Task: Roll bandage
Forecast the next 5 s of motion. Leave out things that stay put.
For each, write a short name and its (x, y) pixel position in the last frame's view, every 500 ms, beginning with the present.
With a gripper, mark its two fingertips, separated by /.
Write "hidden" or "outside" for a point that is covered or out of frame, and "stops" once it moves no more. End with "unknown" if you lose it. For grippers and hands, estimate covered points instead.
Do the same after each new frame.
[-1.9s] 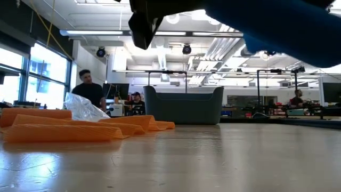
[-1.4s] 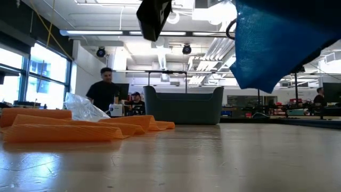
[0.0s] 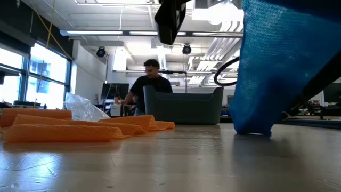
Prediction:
blue mesh bandage: (280, 51) (281, 57) (288, 63) (299, 66) (262, 99) (247, 110) (240, 115) (253, 93) (270, 64) (286, 37) (290, 7)
robot's left gripper: outside outside outside outside (244, 39)/(245, 38) (227, 66)/(228, 66) (221, 66)/(222, 66) (199, 79)/(200, 79) (211, 69)/(212, 68) (252, 21)/(254, 19) outside
robot's right gripper: (238, 132)/(238, 133) (245, 123)/(244, 124) (267, 62)/(257, 68) outside/(329, 25) outside (333, 119)/(284, 111) (268, 157)/(253, 149) outside outside outside outside

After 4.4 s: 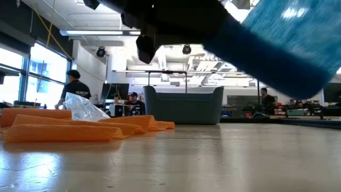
blue mesh bandage: (285, 43) (289, 13) (268, 18) (258, 28) (265, 27) hidden hidden (319, 8) (320, 3) hidden hidden
robot's left gripper: (240, 40)/(241, 39) outside outside (207, 25)/(208, 24) (215, 32)/(217, 31) outside outside outside outside outside outside
robot's right gripper: outside outside outside outside outside outside (284, 3)/(284, 3) outside outside outside outside

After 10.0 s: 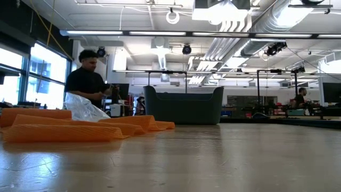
blue mesh bandage: hidden hidden (267, 60) (317, 75) (277, 118) (269, 127) (256, 116) (267, 113) (267, 95) (281, 82) (291, 82)
robot's left gripper: outside outside (248, 46)/(249, 46) (302, 43)/(302, 42) (243, 116)/(244, 116) (242, 117)/(243, 116) (221, 90)/(222, 89) (218, 102)/(221, 100) (223, 96)/(224, 95) (238, 88)/(238, 88) (255, 62)/(255, 62)
robot's right gripper: outside outside outside outside outside/(313, 95) (273, 159)/(262, 151) (334, 166)/(333, 166) outside (274, 54)/(274, 54) (283, 18)/(283, 18) (273, 43)/(273, 43)

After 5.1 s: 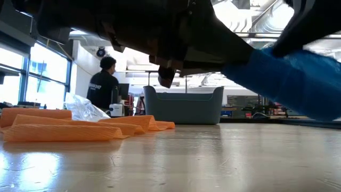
blue mesh bandage: (293, 83) (296, 83) (298, 82) (303, 64) (300, 85) (295, 83) (301, 47) (292, 25) (281, 46) (286, 55) (291, 49)
robot's left gripper: (256, 63)/(256, 62) (262, 62)/(263, 62) (275, 55)/(275, 54) (282, 45)/(282, 44) (270, 65)/(270, 64) (262, 69)/(262, 68) (249, 22)/(250, 22) (236, 15)/(237, 14) (239, 51)/(239, 51) (249, 49)/(250, 48) (276, 17)/(277, 16)
robot's right gripper: (272, 55)/(272, 55) (259, 50)/(259, 50) (266, 60)/(265, 60) (283, 54)/(273, 53) outside/(338, 38) (311, 65)/(302, 66) outside outside outside outside (263, 43)/(263, 43)

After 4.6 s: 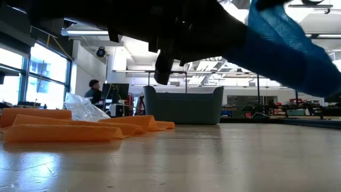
blue mesh bandage: (288, 56) (291, 48) (295, 39) (297, 36) (296, 30) (296, 29) (297, 32) (297, 34) (295, 33) (294, 36) (292, 43)
robot's left gripper: (255, 45)/(256, 45) (279, 14)/(280, 13) (277, 19)/(278, 18) (273, 19)/(274, 18) (274, 14)/(275, 12) (274, 15)/(275, 14) (274, 16)/(274, 15) (274, 16)/(274, 15) (274, 16)/(274, 15) (268, 20)/(269, 19) (264, 26)/(264, 25)
robot's right gripper: (256, 10)/(256, 10) (260, 50)/(260, 50) (248, 56)/(240, 57) (256, 40)/(245, 44) (257, 50)/(244, 55) (249, 32)/(239, 38) (292, 33)/(280, 39) (279, 57)/(279, 57) (283, 34)/(283, 34) outside (312, 38)/(285, 46)

